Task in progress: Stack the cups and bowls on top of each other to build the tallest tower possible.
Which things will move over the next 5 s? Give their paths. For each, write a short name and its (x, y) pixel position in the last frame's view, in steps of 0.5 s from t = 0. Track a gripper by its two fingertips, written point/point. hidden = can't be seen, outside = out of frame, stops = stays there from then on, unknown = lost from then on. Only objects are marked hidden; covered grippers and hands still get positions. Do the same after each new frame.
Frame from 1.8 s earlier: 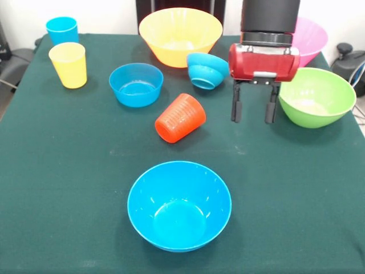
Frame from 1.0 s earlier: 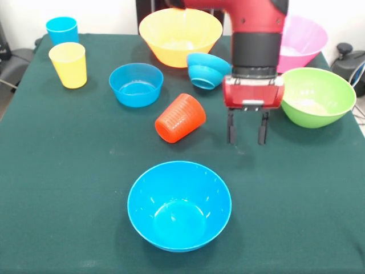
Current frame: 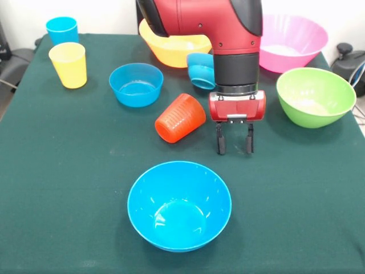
gripper: (248, 152)/(227, 152) (251, 146)/(230, 146) (250, 127)/(229, 128) (240, 122)/(219, 123) (233, 119)/(212, 120) (228, 113)/(208, 114) (225, 103)/(205, 105) (223, 98)/(203, 100) (213, 85)/(194, 88) (207, 74)/(187, 77) (209, 67)/(189, 70)

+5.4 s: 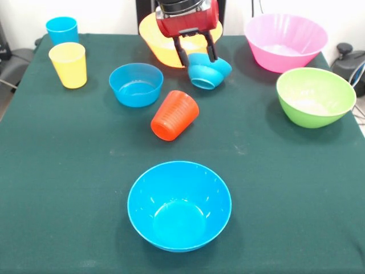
gripper: (212, 61)/(192, 64) (199, 61)/(179, 64) (180, 65)/(163, 67) (182, 66)/(164, 68) (185, 68)/(167, 71) (190, 69)/(173, 71) (186, 63)/(170, 66) (176, 57)/(160, 60) (198, 60)/(180, 63) (210, 60)/(192, 64) (212, 66)/(191, 70)

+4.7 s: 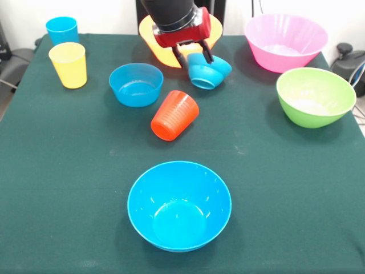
gripper: (209, 63)/(190, 67) (215, 63)/(194, 66) (209, 53)/(186, 56) (197, 56)/(173, 58) (164, 55)/(141, 56) (124, 63)/(102, 62) (92, 54)/(70, 52) (84, 32)/(62, 30) (101, 34)/(78, 32) (125, 40)/(102, 39) (132, 53)/(109, 53)

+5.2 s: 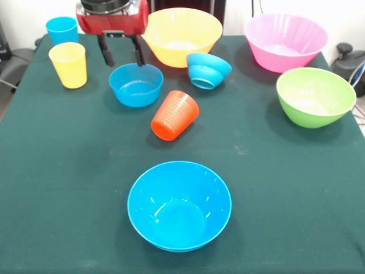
gripper: (140, 65)/(118, 65) (153, 76)/(133, 76) (161, 84)/(141, 84) (165, 90)/(145, 91) (171, 91)/(151, 92) (165, 89)/(157, 90) (160, 88)/(160, 88) (162, 88)/(157, 88) (170, 88)/(149, 89) (169, 93)/(148, 94) (172, 99)/(152, 100)

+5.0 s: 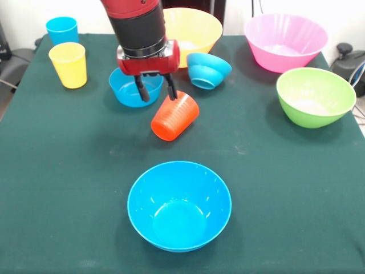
gripper: (172, 99)/(152, 100) (174, 96)/(154, 97) (184, 91)/(163, 92) (184, 87)/(161, 88) (171, 75)/(146, 76) (149, 48)/(125, 48) (158, 46)/(135, 46) (175, 71)/(152, 71) (199, 83)/(176, 84) (200, 79)/(178, 80) (196, 84)/(174, 85)

